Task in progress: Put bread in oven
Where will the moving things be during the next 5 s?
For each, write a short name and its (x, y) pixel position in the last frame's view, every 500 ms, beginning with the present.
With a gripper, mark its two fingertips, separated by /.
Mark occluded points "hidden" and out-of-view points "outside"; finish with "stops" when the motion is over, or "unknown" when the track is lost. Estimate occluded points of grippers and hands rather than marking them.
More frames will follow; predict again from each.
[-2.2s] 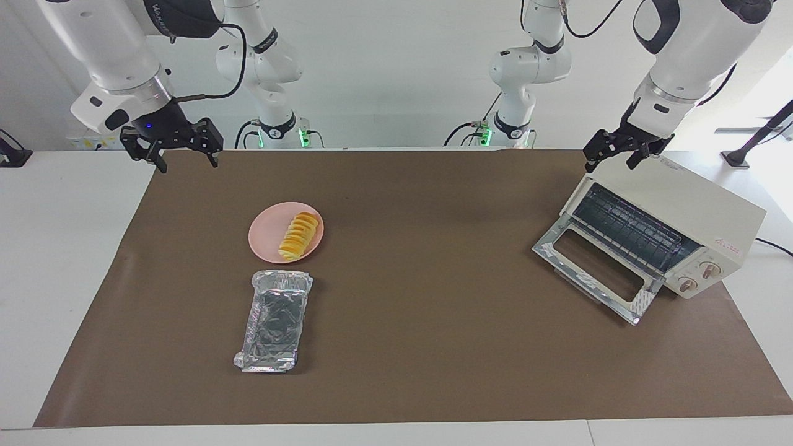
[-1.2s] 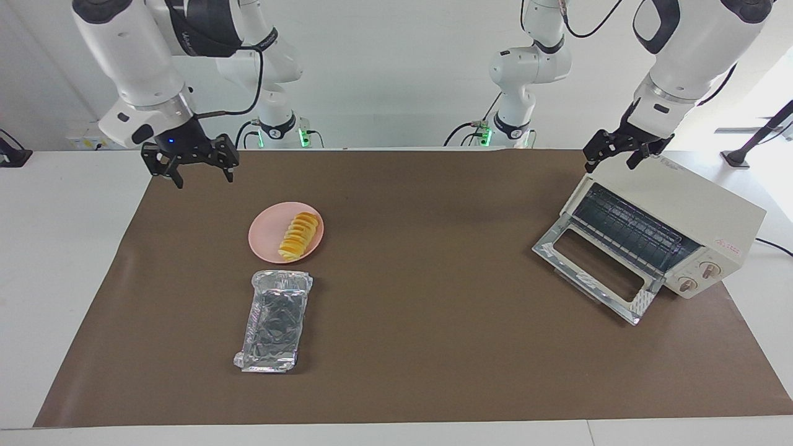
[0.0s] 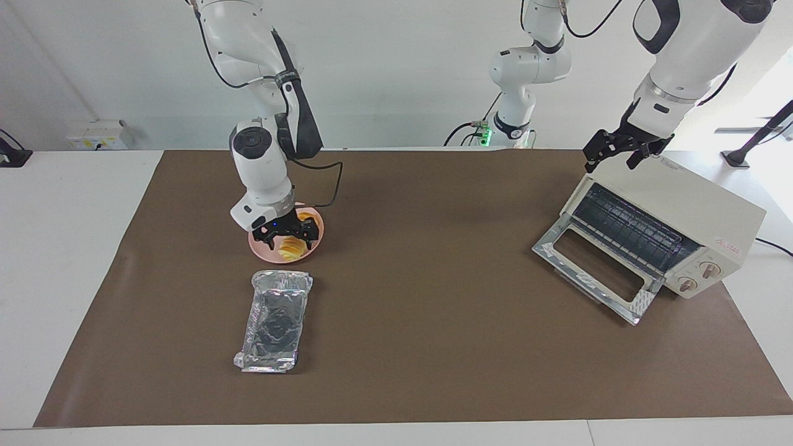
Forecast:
yellow ridged bread: (299, 234) (299, 234) (299, 234) (299, 235) (289, 241) (279, 261) (276, 295) (279, 319) (282, 324) (287, 330) (287, 330)
robot's right gripper: (274, 248)/(308, 248) (281, 246)/(314, 246) (280, 247)/(311, 245) (291, 249)/(298, 248) (279, 246)/(283, 245) (264, 277)/(269, 276) (266, 319)/(270, 319) (268, 330)/(272, 330) (251, 330)/(285, 326) (224, 331)/(265, 324) (220, 335)/(258, 327)

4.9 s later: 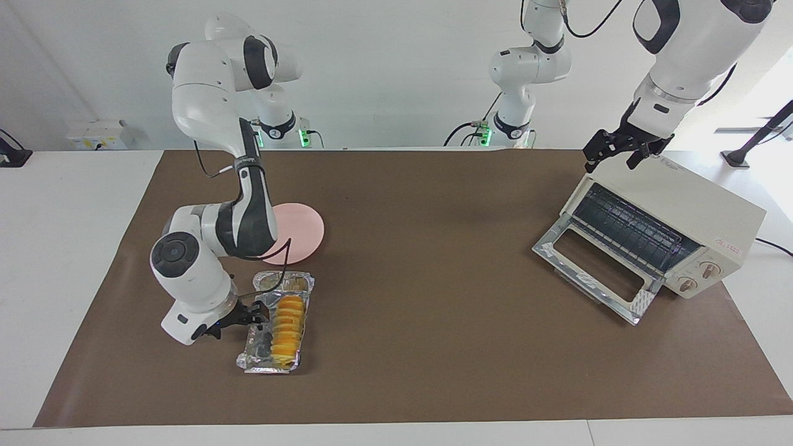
yellow ridged bread: (287, 330) (283, 328) (283, 319) (307, 298) (394, 257) (428, 247) (436, 249) stops
aluminium foil tray: (278, 322) (272, 321) (272, 313) (298, 291) (388, 249) (422, 238) (431, 241) stops
robot's left gripper: (592, 170)/(631, 165) (590, 170)/(629, 165) (592, 170)/(631, 165) (592, 169)/(631, 165) (592, 169)/(631, 165) (592, 169)/(631, 165) (592, 169)/(631, 165) (592, 169)/(631, 165) (572, 169)/(612, 166) (494, 181)/(534, 180) (411, 213)/(447, 212)
robot's right gripper: (219, 335)/(258, 327) (236, 332)/(248, 329) (242, 331)/(243, 331) (259, 303)/(260, 303) (368, 253)/(369, 253) (414, 244)/(415, 244) (408, 249)/(408, 249) (405, 249)/(411, 248) (376, 240)/(409, 239) (286, 240)/(327, 237) (224, 213)/(269, 207)

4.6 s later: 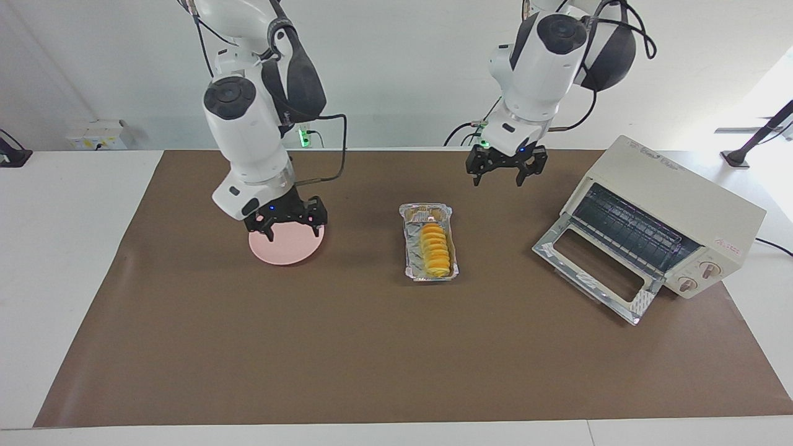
yellow ridged bread: (435, 249) (435, 249) (435, 249) (435, 249) (435, 249) (440, 251) (469, 254) (554, 258) (610, 250) (619, 249) (628, 248)
aluminium foil tray: (429, 242) (429, 242) (429, 242) (429, 242) (429, 242) (435, 243) (464, 246) (548, 254) (601, 249) (611, 248) (620, 248)
robot's left gripper: (476, 186)/(516, 185) (400, 214)/(435, 214) (387, 229)/(420, 229) (389, 238)/(420, 237) (395, 242)/(415, 241) (407, 243)/(408, 243) (439, 247)/(440, 247) (533, 261)/(534, 260) (574, 255)/(574, 255) (576, 253)/(576, 253) (592, 252)/(593, 251)
robot's right gripper: (268, 237)/(310, 232) (215, 206)/(260, 199) (188, 185)/(234, 177) (182, 170)/(229, 163) (176, 171)/(223, 166) (176, 171)/(223, 166) (178, 173)/(224, 167) stops

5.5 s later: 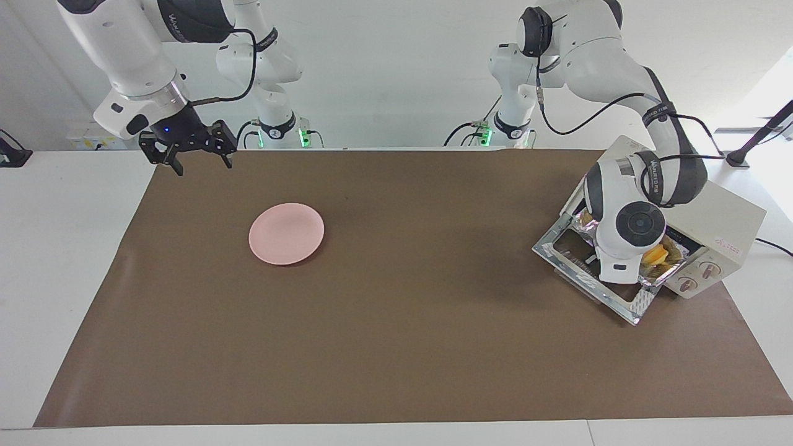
yellow ridged bread: (639, 247) (644, 245) (648, 243) (643, 245) (637, 245) (637, 238) (638, 232) stops
aluminium foil tray: (632, 247) (637, 245) (642, 242) (636, 244) (630, 243) (630, 237) (633, 231) stops
robot's left gripper: (603, 251)/(603, 250) (613, 251)/(613, 250) (616, 251)/(616, 250) (607, 251)/(607, 251) (602, 247)/(602, 247) (603, 239)/(604, 239) (610, 235)/(610, 234) (605, 240)/(617, 229) (599, 248)/(626, 224) (596, 251)/(624, 228) (625, 215)/(662, 200)

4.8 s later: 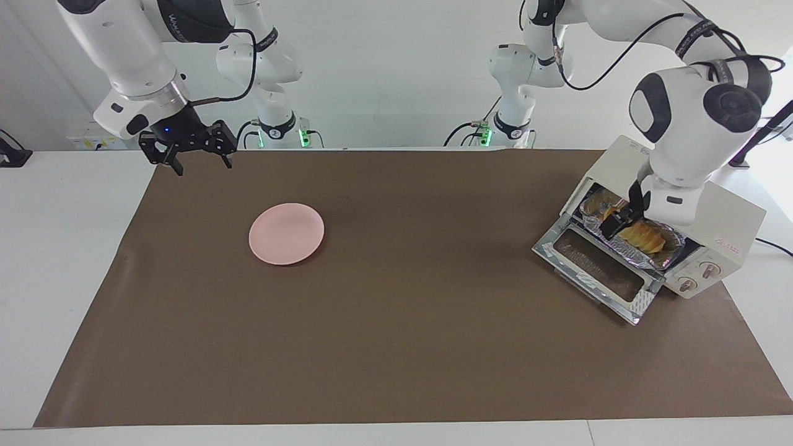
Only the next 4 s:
robot's left gripper: (609, 238)/(642, 219) (637, 185)/(675, 174) (633, 176)/(672, 167) (613, 172)/(653, 166) (600, 166)/(640, 161) (594, 164)/(633, 159) (588, 153)/(627, 148) (588, 154)/(628, 149) (591, 163)/(632, 159)

